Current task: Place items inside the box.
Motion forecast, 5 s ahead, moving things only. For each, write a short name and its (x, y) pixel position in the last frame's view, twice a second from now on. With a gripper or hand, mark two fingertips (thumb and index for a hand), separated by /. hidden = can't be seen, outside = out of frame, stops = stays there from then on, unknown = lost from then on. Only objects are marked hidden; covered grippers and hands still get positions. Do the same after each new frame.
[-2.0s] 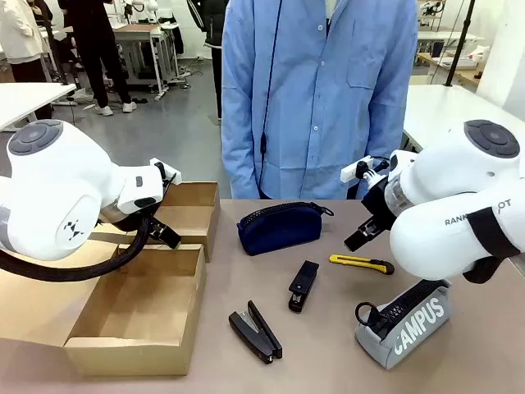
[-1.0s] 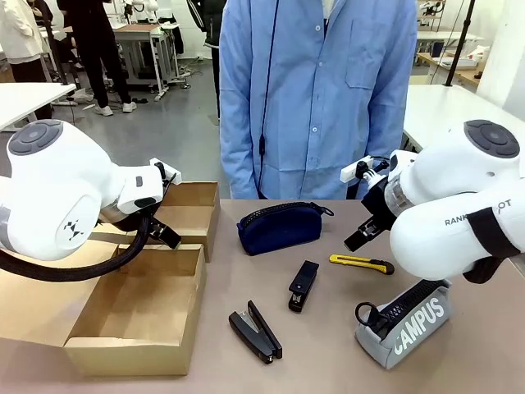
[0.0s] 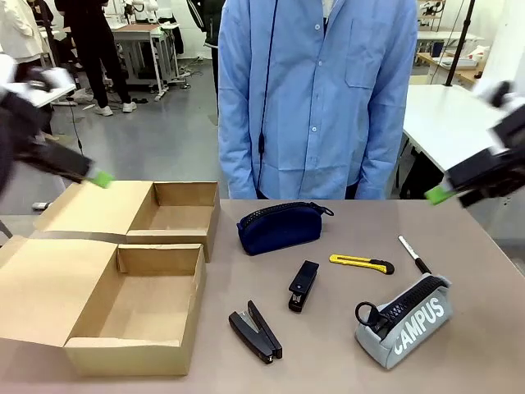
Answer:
white marker with black cap: (415, 255) (415, 255) (415, 255) (415, 255) (415, 255) (361, 206) (262, 177) (171, 219) (169, 223) stops
hand on the left: outside outside outside outside outside outside (265, 174)/(259, 187) (194, 205)/(184, 209) (256, 163)/(256, 171) outside outside
hand on the right: outside outside outside outside (417, 263)/(432, 272) (363, 207)/(370, 218) (320, 167)/(321, 177) (340, 198)/(348, 204) outside outside outside
robot's left gripper: (102, 186)/(80, 181) outside outside outside stops
robot's right gripper: (469, 205)/(438, 197) outside outside outside outside outside outside (519, 235)/outside (464, 244)/(490, 281) (410, 264)/(437, 301) (400, 281)/(424, 315)

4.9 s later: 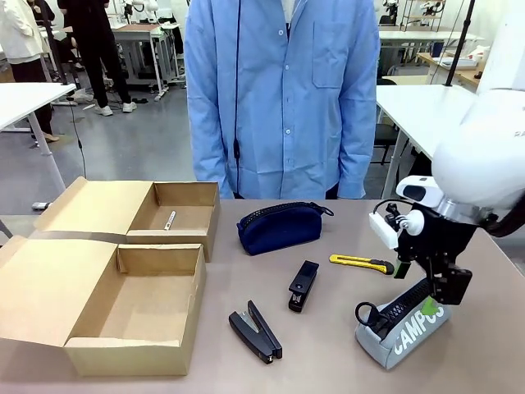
black and silver stapler: (256, 332) (256, 332) (256, 332) (256, 332) (257, 316) (254, 243) (214, 201) (180, 197) (163, 210) hidden hidden
gray CAMPUS pencil case: (404, 321) (404, 321) (405, 326) (407, 330) (414, 327) (415, 311) (388, 269) (361, 256) (311, 257) (229, 253) (146, 249)
hand on the left: outside outside outside (272, 251)/(264, 266) (260, 323)/(244, 328) (252, 231)/(243, 254) (212, 195)/(201, 210) (185, 192)/(169, 199) (174, 200)/(155, 201) (173, 190)/(157, 192) (173, 180)/(160, 182)
robot's right gripper: (401, 279)/(427, 313) (395, 291)/(418, 323) (407, 321)/(411, 326) (407, 321)/(416, 331) (413, 321)/(415, 324) (424, 316)/(425, 318) (388, 268)/(387, 268) (376, 257)/(374, 257) (267, 252)/(264, 251) (146, 234)/(143, 232) (144, 235)/(141, 233)

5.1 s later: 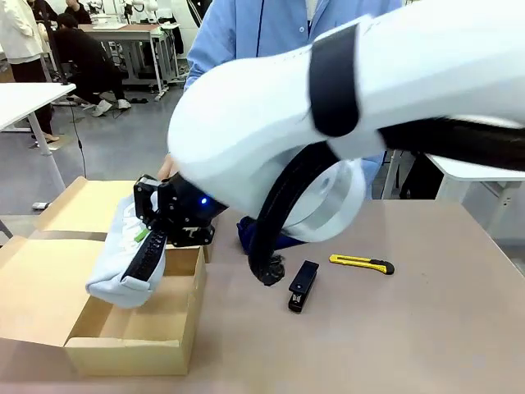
gray CAMPUS pencil case: (130, 248) (127, 268) (130, 286) (111, 297) (121, 303) (125, 304) (126, 302) (130, 300) stops
hand on the left: (173, 178)/(160, 181) outside outside outside outside outside (272, 177)/(259, 187) outside outside (261, 159)/(246, 171) (218, 185)/(199, 198)
robot's right gripper: (143, 241)/(139, 238) (140, 260)/(137, 258) (143, 274)/(140, 272) (126, 288)/(123, 286) (136, 297)/(133, 296) (141, 301)/(138, 300) (147, 303)/(132, 296) (156, 306)/(121, 288) (150, 299)/(109, 275) (146, 300)/(99, 276) (211, 319)/(151, 291)

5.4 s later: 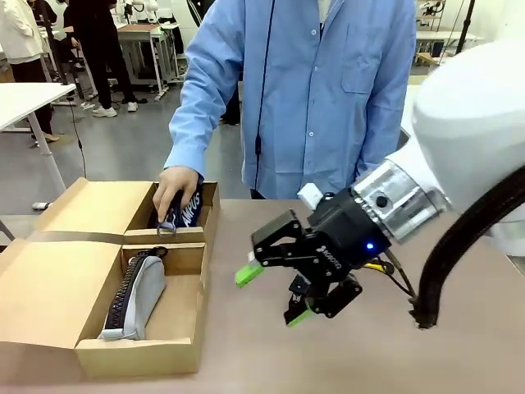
hand on the left: (184, 205)/(162, 220) (186, 211)/(167, 223) (188, 217)/(173, 226) (186, 221)/(174, 228) (215, 196)/(206, 204) outside outside outside outside outside outside
robot's right gripper: (285, 323)/(240, 283) (314, 268)/(281, 215) outside outside outside outside outside outside outside/(523, 247) (441, 338)/(409, 300) (460, 303)/(426, 257)

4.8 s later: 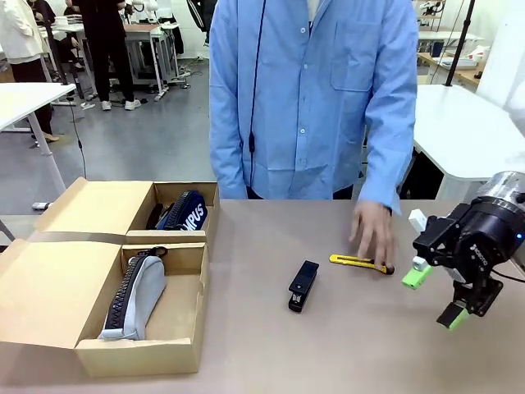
yellow utility knife: (363, 263) (361, 254) (292, 177) (228, 188) (205, 212) (205, 220) stops
hand on the left: outside outside (273, 169)/(278, 183) (232, 192)/(228, 201) (220, 190)/(210, 201) outside outside outside outside outside (154, 175)/(143, 175)
hand on the right: (351, 240)/(360, 258) (358, 251)/(367, 259) (293, 170)/(297, 184) (317, 183)/(323, 191) outside outside outside outside outside outside (206, 197)/(200, 209)
robot's right gripper: (445, 327)/(410, 287) outside outside (475, 234)/(455, 183) (343, 323)/(303, 280) (343, 301)/(307, 260) (331, 293)/(293, 264) (322, 303)/(285, 281) (313, 302)/(283, 284) (310, 304)/(287, 291) (307, 304)/(294, 297)

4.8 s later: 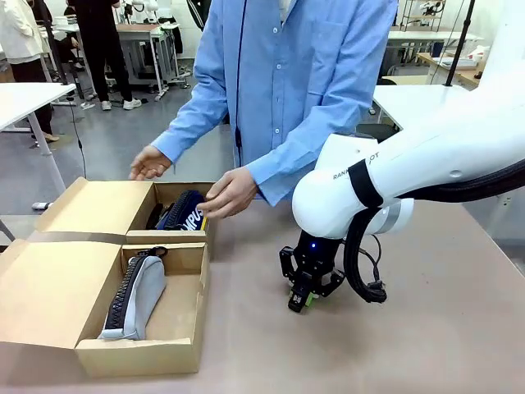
small black stapler: (304, 286) (318, 284) (332, 283) (322, 290) (321, 291) (317, 290) (315, 284) (287, 287) (227, 294) (176, 286) (182, 282)
cardboard box with hinged lid: (136, 215) (155, 213) (175, 212) (173, 215) stops
hand on the left: (139, 177)/(131, 176) (176, 171)/(161, 172) (212, 164)/(191, 167) (216, 178)/(203, 176) (217, 181)/(204, 181) (218, 184)/(206, 185) (224, 187)/(217, 193) (234, 198)/(227, 202) outside outside outside
hand on the right: (207, 196)/(198, 207) (206, 197)/(203, 213) (205, 198)/(208, 219) (199, 205)/(202, 220) (198, 207)/(200, 222) (202, 214)/(205, 234) (245, 203)/(253, 221) (306, 183)/(310, 190) outside outside outside
robot's right gripper: (303, 302)/(298, 299) (310, 305)/(296, 298) (326, 301)/(310, 293) (321, 307)/(304, 299) (321, 307)/(305, 299) (316, 306)/(300, 298) (315, 300)/(300, 292) (302, 293)/(286, 284) (217, 313)/(200, 309) (176, 297)/(159, 291) (194, 300)/(154, 286)

